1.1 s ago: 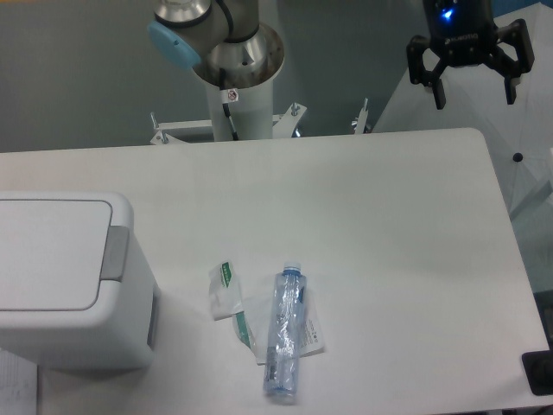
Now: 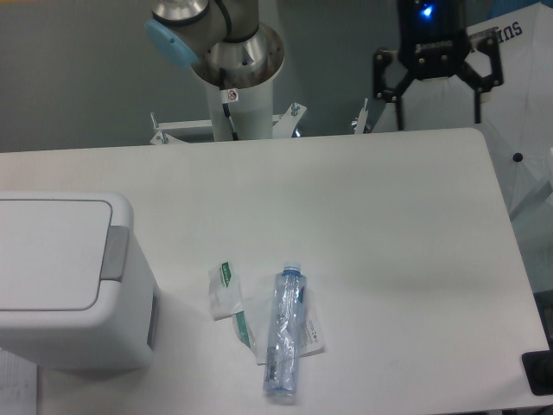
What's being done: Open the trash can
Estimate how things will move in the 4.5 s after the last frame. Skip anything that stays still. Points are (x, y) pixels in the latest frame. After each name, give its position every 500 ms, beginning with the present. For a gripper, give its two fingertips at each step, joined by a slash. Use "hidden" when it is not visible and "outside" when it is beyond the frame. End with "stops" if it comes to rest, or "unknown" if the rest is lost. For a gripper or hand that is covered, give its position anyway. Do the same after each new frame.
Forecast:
gripper: (477, 121)/(405, 128) (400, 151)/(330, 159) (314, 194)/(246, 198) (247, 224)/(179, 225) (219, 243)/(151, 243) (202, 260)/(134, 258) (194, 263)/(126, 261) (193, 264)/(126, 262) (193, 265)/(125, 263) (239, 248)/(165, 248)

